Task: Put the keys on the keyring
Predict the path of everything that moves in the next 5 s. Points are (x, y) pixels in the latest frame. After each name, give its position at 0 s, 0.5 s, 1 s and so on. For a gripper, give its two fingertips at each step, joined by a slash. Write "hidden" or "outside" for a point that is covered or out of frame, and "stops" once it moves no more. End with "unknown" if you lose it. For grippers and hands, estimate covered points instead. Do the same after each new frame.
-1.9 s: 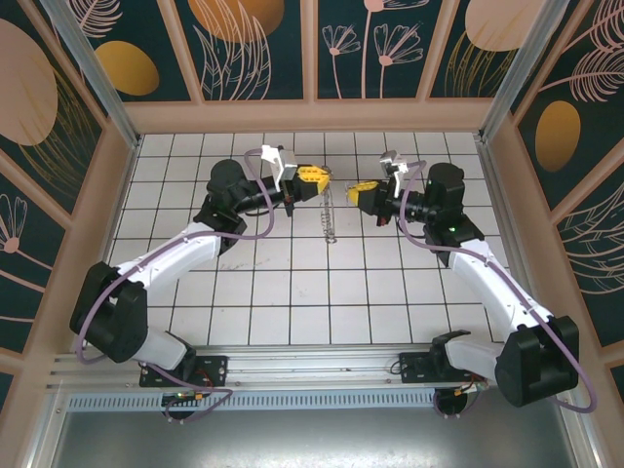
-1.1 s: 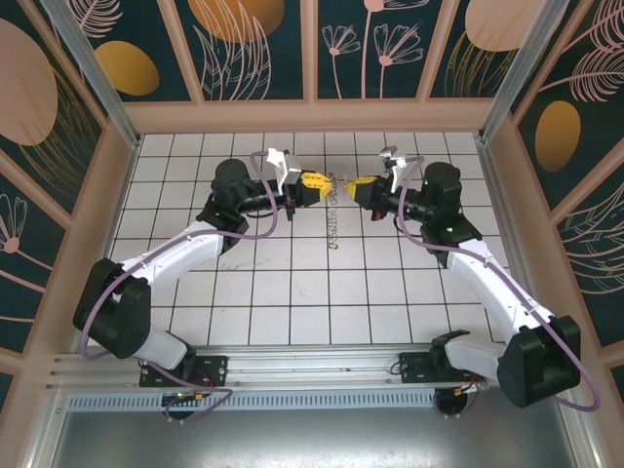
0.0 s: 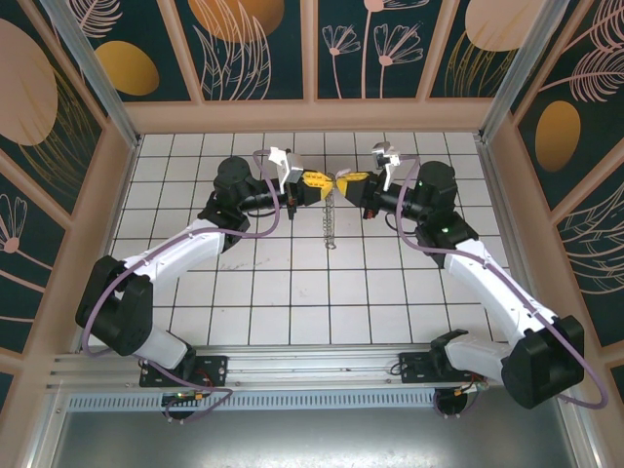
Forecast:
key with lilac tag: (341, 175) (339, 175) (343, 189) (341, 192) (346, 193) (355, 193) (365, 236) (360, 260) (357, 231) (358, 221) (350, 204)
robot's right gripper: (339, 181)/(339, 181) (339, 179)/(339, 179) (343, 186)/(343, 186) (345, 190)/(345, 190) (342, 188)/(342, 188) (353, 185)/(353, 185) (372, 230)/(372, 230) (363, 255)/(363, 255) (364, 222)/(364, 222) (359, 216)/(359, 216) (356, 195)/(356, 195)

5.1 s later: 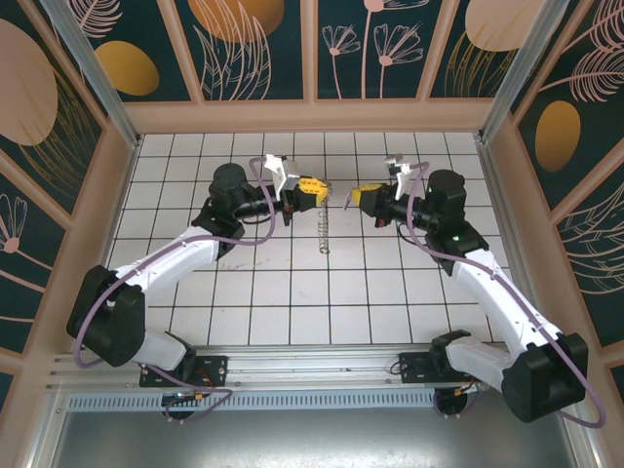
key with lilac tag: (348, 200) (341, 194) (334, 196) (331, 197) (334, 200) (339, 205) (335, 201) stops
robot's right gripper: (354, 192)/(354, 192) (344, 186)/(344, 186) (336, 189)/(336, 189) (335, 191)/(335, 191) (344, 188)/(344, 188) (345, 195)/(345, 195) (340, 196)/(340, 196) (339, 192)/(339, 192) stops

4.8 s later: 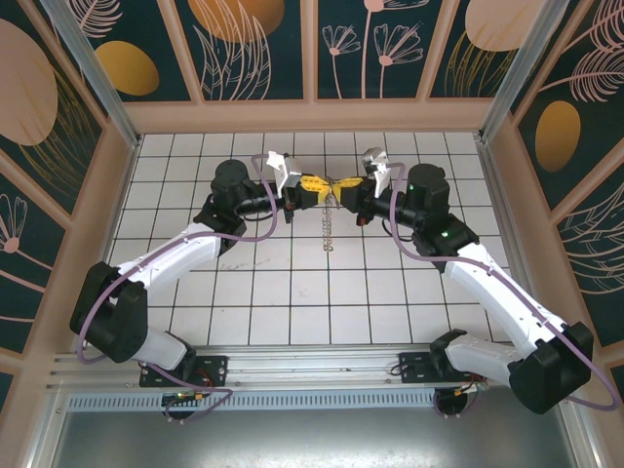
key with lilac tag: (336, 198) (333, 199) (345, 210) (340, 214) (337, 213) (335, 209) (332, 206) stops
robot's right gripper: (335, 186)/(335, 186) (338, 190)/(338, 190) (348, 200)/(348, 200) (345, 206)/(345, 206) (342, 200)/(342, 200) (339, 199)/(339, 198) (338, 195)/(338, 195) (342, 196)/(342, 196) (341, 199)/(341, 199) (345, 199)/(345, 199) (346, 196)/(347, 196)

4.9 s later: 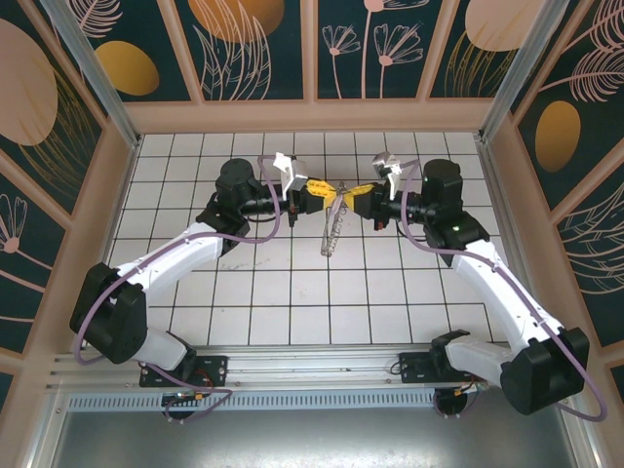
large metal keyring: (333, 220) (336, 222) (338, 223) (336, 219) (335, 216) (336, 209) (337, 204) stops
key with lilac tag: (336, 204) (335, 205) (334, 205) (335, 200) (337, 196) (338, 189) (340, 184) stops
robot's left gripper: (333, 192)/(333, 193) (334, 192)/(334, 192) (333, 191)/(333, 192) (333, 190)/(333, 190) (333, 185)/(333, 186) (335, 178)/(335, 178) (334, 171)/(334, 171) stops
robot's right gripper: (347, 196)/(347, 196) (348, 196)/(348, 196) (342, 202)/(342, 202) (356, 199)/(361, 194) (360, 186)/(365, 178) (362, 172)/(366, 165) (353, 174)/(358, 166) (346, 176)/(349, 169) (344, 173)/(347, 167) (346, 172)/(349, 166) (343, 173)/(345, 170)

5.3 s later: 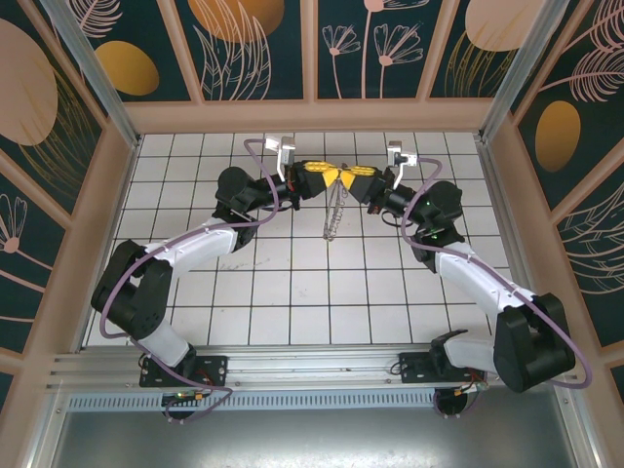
large metal keyring: (335, 203) (334, 203) (333, 202) (336, 175) (331, 172) (329, 172) (332, 168) (324, 173) (320, 174) (317, 175) (314, 175)
key with lilac tag: (340, 184) (338, 185) (339, 185) (339, 161) (334, 156) (333, 153) (333, 151) (328, 154) (324, 154) (321, 155) (318, 155)
robot's left gripper: (336, 170)/(336, 170) (335, 170)/(335, 170) (323, 158)/(328, 165) (281, 121)/(307, 137) (283, 111)/(305, 123) (264, 102)/(291, 108) (301, 121)/(309, 127) (309, 135)/(312, 139) (310, 134)/(312, 137) (310, 137)/(312, 140) (311, 141)/(312, 143)
robot's right gripper: (343, 173)/(343, 172) (340, 174)/(340, 174) (341, 173)/(341, 173) (339, 150)/(339, 150) (334, 143)/(334, 143) (336, 138)/(336, 138) (333, 139)/(333, 139) (327, 140)/(327, 140) (321, 142)/(321, 142) (318, 143)/(318, 143) (316, 143)/(316, 143)

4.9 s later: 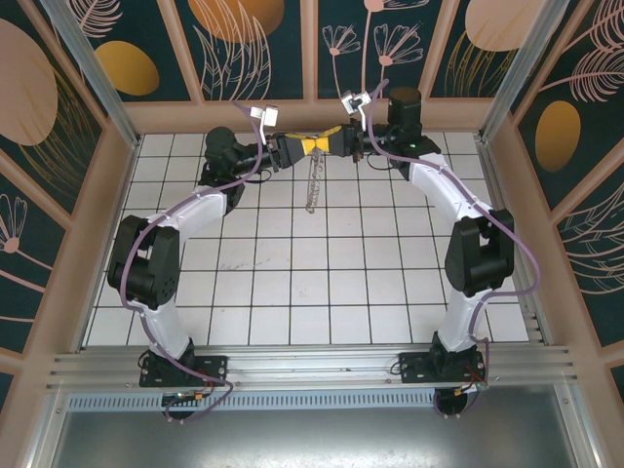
large metal keyring: (314, 175) (316, 173) (316, 172) (320, 173) (313, 175) (312, 175) (311, 175) (307, 175) (303, 173) (301, 170) (298, 167)
robot's left gripper: (311, 141)/(312, 143) (311, 141)/(311, 141) (311, 141)/(311, 141) (311, 144)/(311, 144) (311, 143)/(311, 143) (311, 142)/(311, 142) (311, 142)/(311, 142) (310, 142)/(310, 142) (310, 142)/(310, 142) (304, 138)/(304, 138) (299, 134)/(299, 134)
robot's right gripper: (316, 142)/(316, 142) (316, 143)/(316, 143) (315, 142)/(315, 142) (323, 146)/(324, 142) (331, 155)/(333, 150) (323, 154)/(325, 149) (322, 148)/(322, 148) (318, 152)/(318, 152) (317, 166)/(319, 162) (337, 135)/(340, 133) (322, 130)/(322, 131)

